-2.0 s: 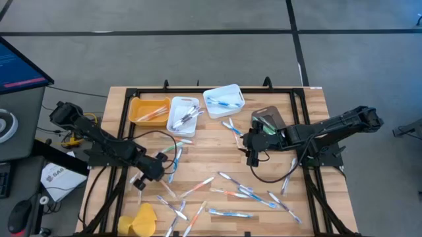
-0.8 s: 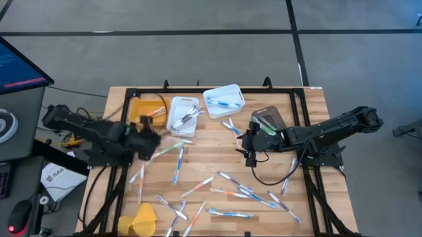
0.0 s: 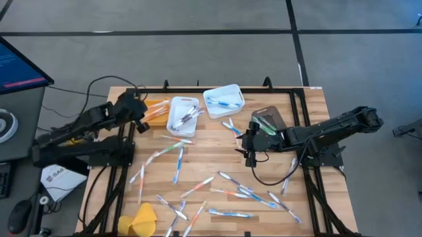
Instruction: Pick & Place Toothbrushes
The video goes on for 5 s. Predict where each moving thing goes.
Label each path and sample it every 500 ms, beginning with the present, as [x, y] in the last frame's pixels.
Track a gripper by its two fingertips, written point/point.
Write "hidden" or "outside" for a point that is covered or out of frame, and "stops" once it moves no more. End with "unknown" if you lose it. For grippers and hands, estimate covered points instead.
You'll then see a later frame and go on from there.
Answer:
robot's left gripper: [146, 108]/[146, 108] [147, 107]/[147, 107] [148, 108]/[148, 108] [148, 110]/[148, 110] [148, 111]/[148, 111] [149, 113]/[149, 113] [148, 112]/[150, 115] [148, 107]/[152, 112] [161, 121]/[162, 128] [172, 142]/[171, 148] [154, 147]/[157, 151]

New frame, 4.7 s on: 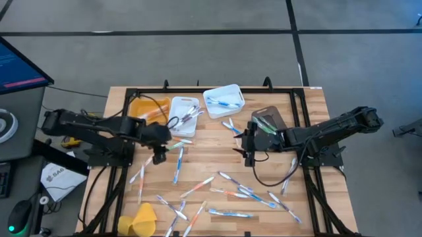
orange and white toothbrush: [141, 184] [141, 184] [141, 184] [141, 184] [141, 184] [142, 182] [149, 176] [158, 167] [167, 160] [175, 157] [180, 155]
orange and white toothbrush: [144, 167] [144, 167] [144, 167] [144, 167] [144, 167] [145, 164] [153, 156] [162, 149] [169, 144] [174, 143] [177, 143]
robot's left gripper: [168, 144]/[169, 150] [152, 150]/[155, 154] [144, 154]/[147, 158] [144, 158]/[149, 163] [143, 161]/[148, 166] [145, 161]/[146, 162] [155, 156]/[155, 156] [166, 145]/[166, 146] [178, 139]/[179, 140] [184, 133]/[184, 134] [184, 144]/[184, 145]

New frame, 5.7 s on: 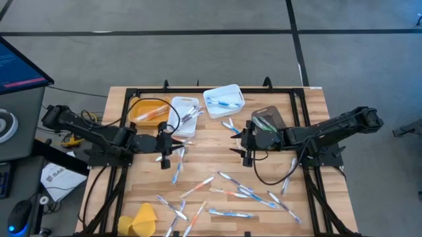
orange and white toothbrush: [179, 144] [179, 144] [177, 144] [169, 132] [161, 120] [153, 109] [151, 113] stops
robot's left gripper: [184, 144]/[184, 145] [184, 144]/[184, 145] [184, 143]/[184, 145] [184, 143]/[184, 144] [174, 129]/[175, 130] [157, 112]/[157, 112] [148, 106]/[148, 107] [145, 111]/[146, 111] [147, 108]/[147, 108] [150, 111]/[150, 111] [151, 114]/[151, 115]

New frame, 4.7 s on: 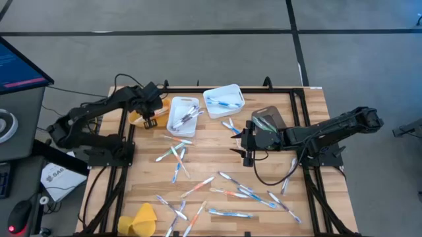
robot's left gripper: [151, 113]/[151, 113] [151, 113]/[151, 115] [151, 113]/[152, 116] [151, 108]/[153, 114] [165, 108]/[167, 114] [178, 129]/[176, 135] [189, 149]/[186, 155] [190, 173]/[185, 179] [189, 179]/[184, 184] stops
robot's right gripper: [230, 148]/[231, 138] [230, 148]/[231, 138] [230, 148]/[231, 138] [230, 149]/[231, 138] [228, 147]/[229, 136] [229, 137]/[232, 128] [237, 133]/[242, 125] [238, 135]/[242, 127] stops

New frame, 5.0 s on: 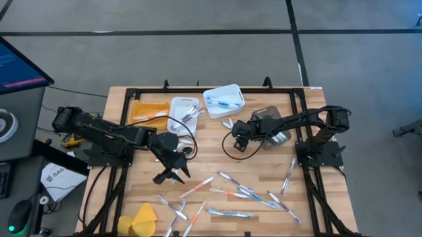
blue and white toothbrush: [236, 131] [236, 131] [237, 132] [235, 132] [234, 124] [228, 109] [224, 102] stops
robot's right gripper: [239, 136]/[244, 129] [241, 136]/[244, 131] [241, 137]/[243, 134] [241, 135]/[241, 135] [243, 128]/[243, 128] [241, 105]/[241, 105] [234, 100]/[234, 100] [231, 100]/[231, 100] [229, 102]/[229, 102] [229, 103]/[229, 102] [226, 106]/[227, 100]

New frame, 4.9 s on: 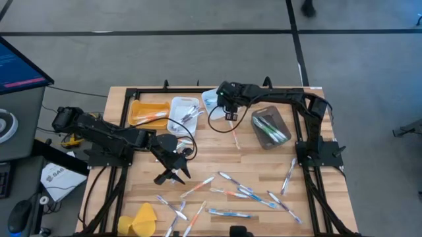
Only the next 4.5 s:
robot's left gripper: [190, 179]/[185, 184] [190, 179]/[185, 184] [189, 179]/[185, 184] [189, 179]/[185, 184] [186, 179]/[181, 184] [187, 163]/[184, 168] [187, 167]/[183, 172] [185, 167]/[182, 171] [184, 169]/[184, 169] [187, 162]/[187, 162]
robot's right gripper: [228, 106]/[229, 100] [227, 105]/[228, 97] [243, 116]/[244, 110] [247, 134]/[247, 128] [240, 150]/[239, 144] [233, 161]/[232, 155] [229, 162]/[228, 156] [227, 163]/[226, 156] [226, 163]/[225, 157] [228, 170]/[227, 164]

